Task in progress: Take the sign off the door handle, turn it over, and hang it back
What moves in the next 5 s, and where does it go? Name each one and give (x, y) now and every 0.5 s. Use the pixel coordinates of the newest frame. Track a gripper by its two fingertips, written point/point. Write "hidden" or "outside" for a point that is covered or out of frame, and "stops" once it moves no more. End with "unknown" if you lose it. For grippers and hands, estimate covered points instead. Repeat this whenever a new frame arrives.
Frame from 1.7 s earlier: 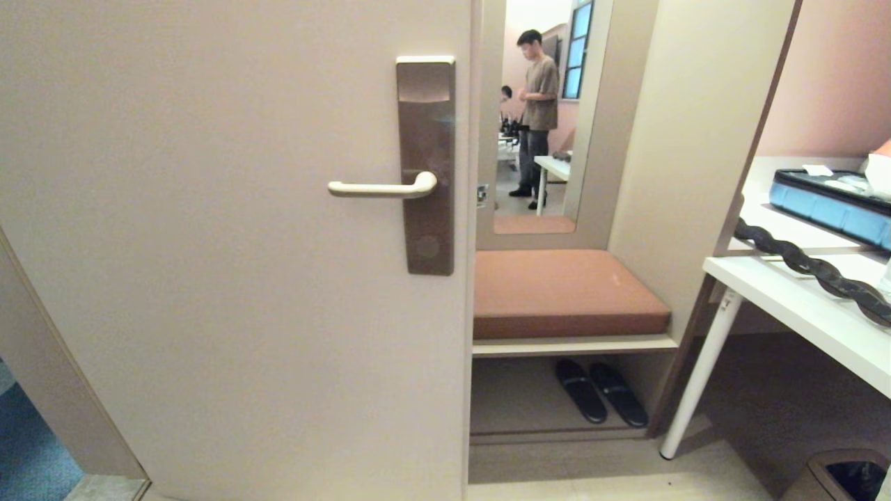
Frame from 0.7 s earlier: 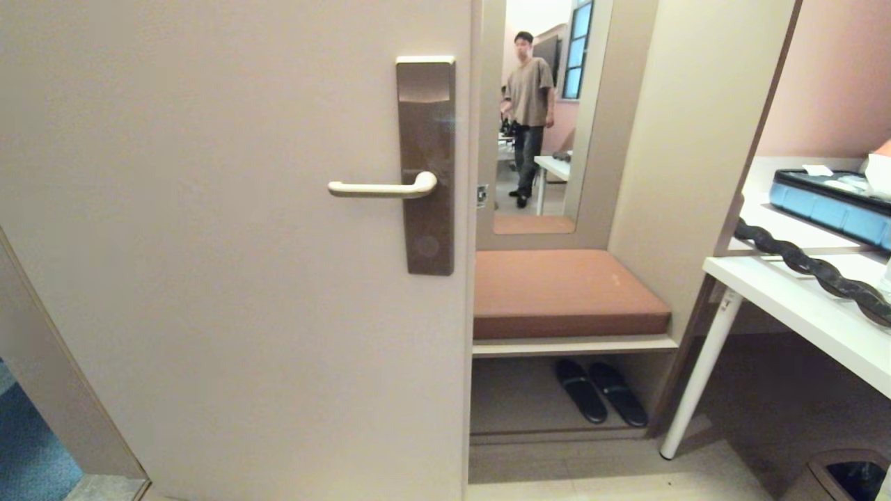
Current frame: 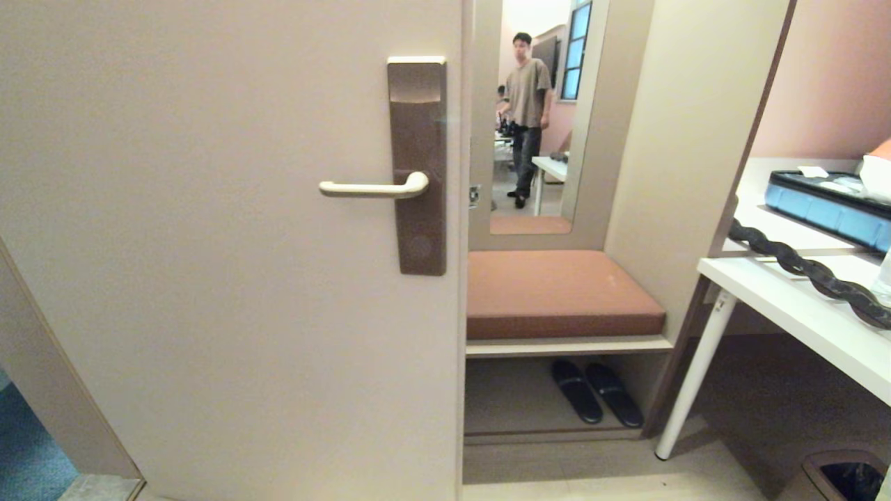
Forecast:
robot's left gripper: outside outside outside outside outside outside outside (111, 354)/(113, 354) (269, 245)/(271, 246) (326, 262)/(327, 262) (328, 269)/(330, 269)

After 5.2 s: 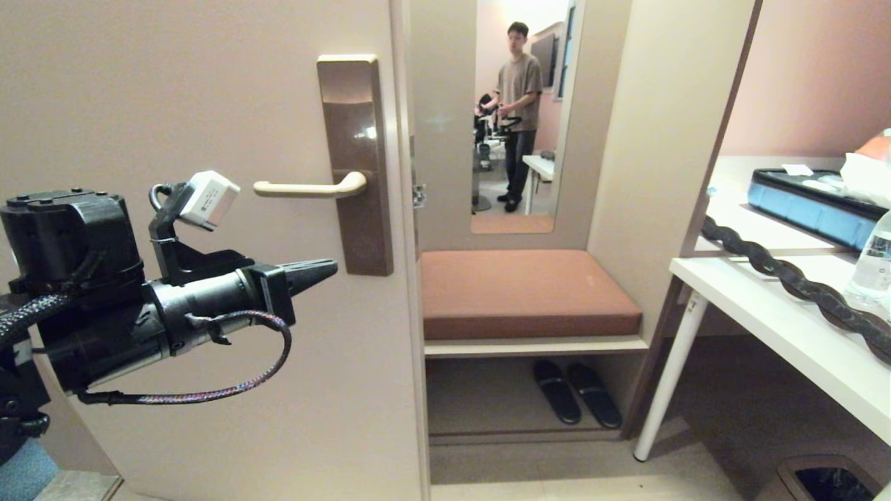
white door hanger sign: hidden hidden hidden (745, 232) (670, 203) (605, 184) (560, 176) (520, 176) (503, 184) (467, 180) (432, 166)
robot's left gripper: (328, 265)/(329, 265) (327, 260)/(328, 260) (331, 262)/(332, 262) (334, 262)/(335, 263) (358, 267)/(359, 267) (363, 259)/(364, 259) (355, 257)/(378, 263) (370, 254)/(410, 270) (387, 266)/(425, 293) (395, 260)/(434, 286) (405, 257)/(446, 288)
robot's right gripper: outside outside (797, 280)/(798, 279) (713, 250)/(713, 249) (650, 226)/(650, 224) (575, 174)/(575, 173) (528, 182)/(528, 181) (505, 196)/(505, 195) (488, 205)/(488, 204) (457, 202)/(458, 201) (420, 191)/(420, 190)

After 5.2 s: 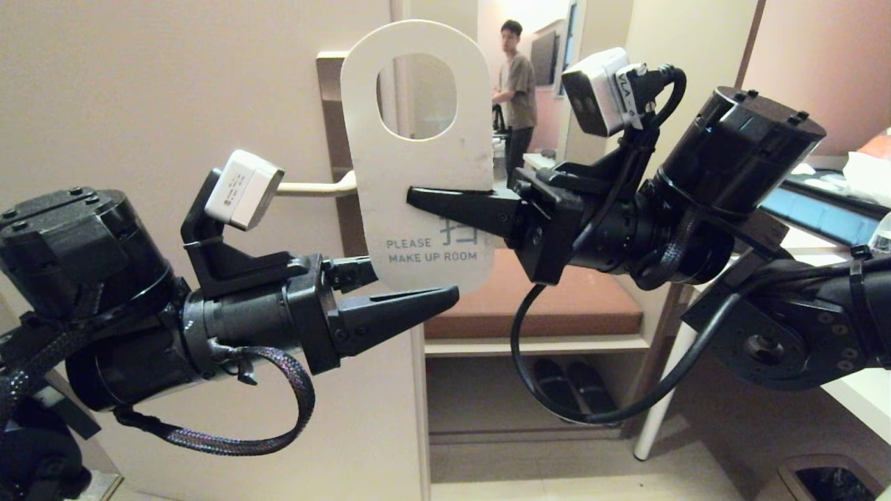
white door hanger sign: (419, 160) (397, 154) (388, 170) (392, 184) (394, 189) (392, 189) (398, 205) (397, 210) stops
robot's left gripper: (411, 259)/(452, 290) (416, 254)/(457, 283) (416, 254)/(456, 284) (426, 275)/(459, 319) (428, 277)/(459, 324) (428, 277)/(459, 324) (427, 275)/(458, 321) (430, 278)/(457, 320) (442, 289)/(446, 296) stops
robot's right gripper: (408, 186)/(408, 185) (381, 181)/(382, 180) (374, 196)/(375, 196) (380, 216)/(381, 215) (371, 223)/(371, 222) (375, 214)/(376, 214) (383, 229)/(384, 228) (382, 232)/(382, 232) (382, 240)/(383, 239) (382, 244)/(382, 243) (378, 266)/(389, 245)

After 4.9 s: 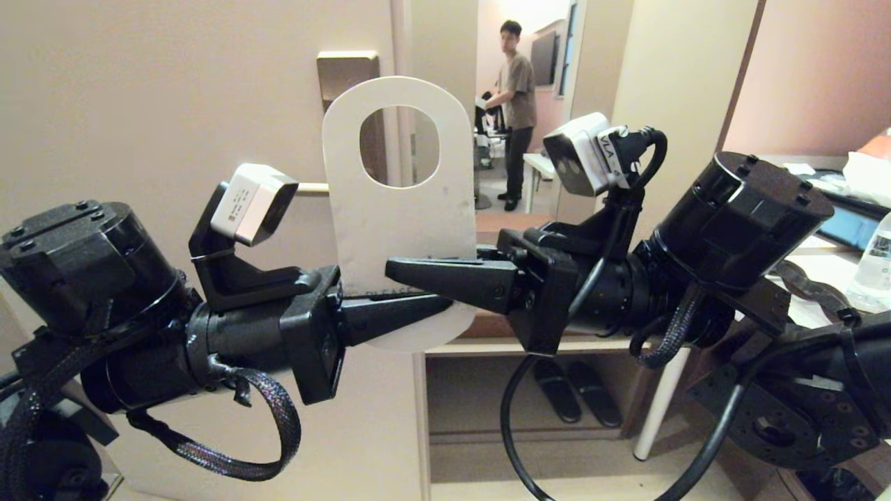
white door hanger sign: (401, 214) (396, 211) (389, 209) (375, 210) (360, 211) (348, 209) (335, 207) (320, 207) (308, 217) (305, 228) (304, 228)
robot's left gripper: (443, 292)/(443, 293) (442, 293)/(443, 294) (437, 289)/(437, 291) (424, 306)/(424, 307) (413, 300)/(413, 301) (410, 300)/(411, 302) (389, 290)/(390, 292) (383, 289)/(384, 291) (375, 299)/(376, 300) (372, 314)/(372, 316) (371, 314)/(371, 315)
robot's right gripper: (380, 261)/(387, 247) (379, 273)/(395, 242) (415, 272)/(430, 237) (530, 212)/(512, 188) (645, 272)/(594, 228) (632, 228)/(632, 227) (679, 273)/(680, 273) (751, 359)/(752, 359) (799, 416)/(800, 415) outside outside

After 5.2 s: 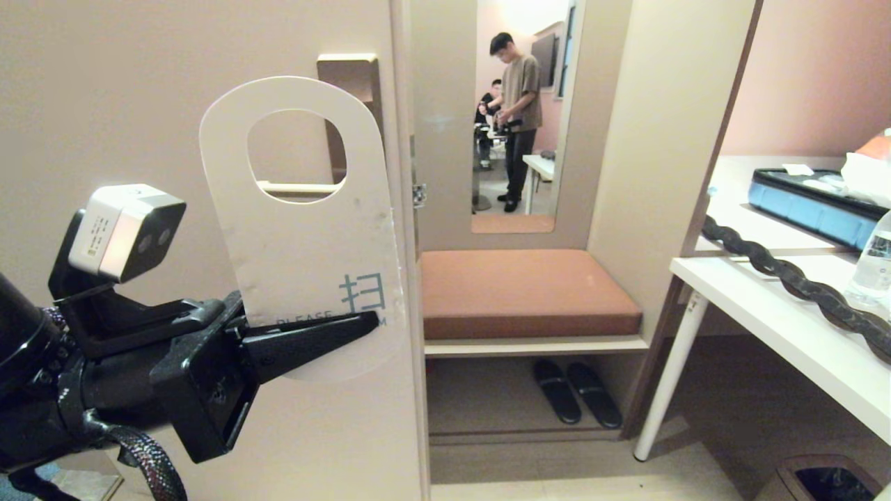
white door hanger sign: (303, 228) (283, 212) (269, 199) (246, 187) (229, 179) (241, 196) (224, 208) (206, 220) (208, 221) (219, 216) (231, 211)
robot's left gripper: (371, 312)/(371, 314) (363, 305)/(363, 307) (358, 300)/(358, 302) (351, 283)/(351, 285) (302, 253)/(303, 254) (289, 251)/(290, 252) (265, 252)/(266, 253) (229, 261)/(231, 261) (238, 260)/(240, 260) (247, 253)/(249, 253) (254, 245)/(256, 245)

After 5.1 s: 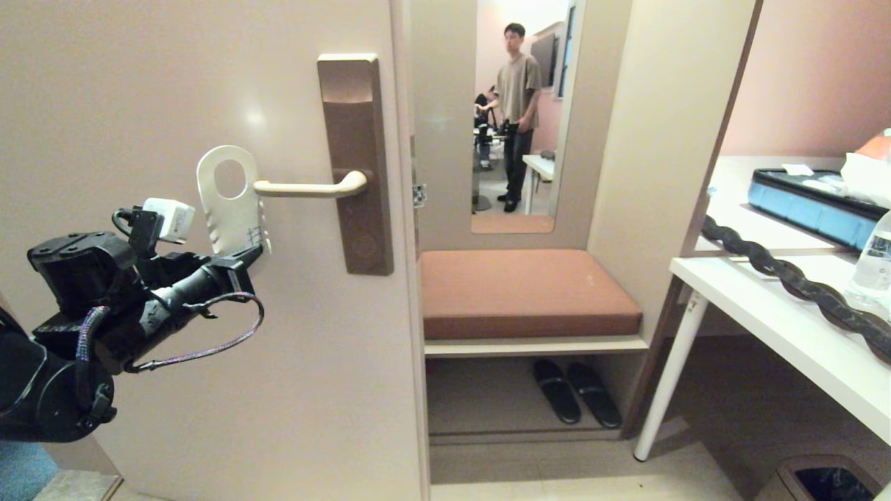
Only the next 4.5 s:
white door hanger sign: (234, 210) (244, 214) (251, 219) (262, 218) (273, 215) (286, 213) (304, 214) (318, 216) (324, 223) (343, 232)
robot's left gripper: (257, 248)/(259, 248) (270, 252)/(271, 253) (283, 253)/(284, 253) (286, 257)/(287, 257) (287, 253)/(289, 253) (305, 251)/(307, 251) (323, 252)/(324, 253) (337, 255)/(338, 255) (348, 262)/(349, 262) (337, 263)/(370, 274)

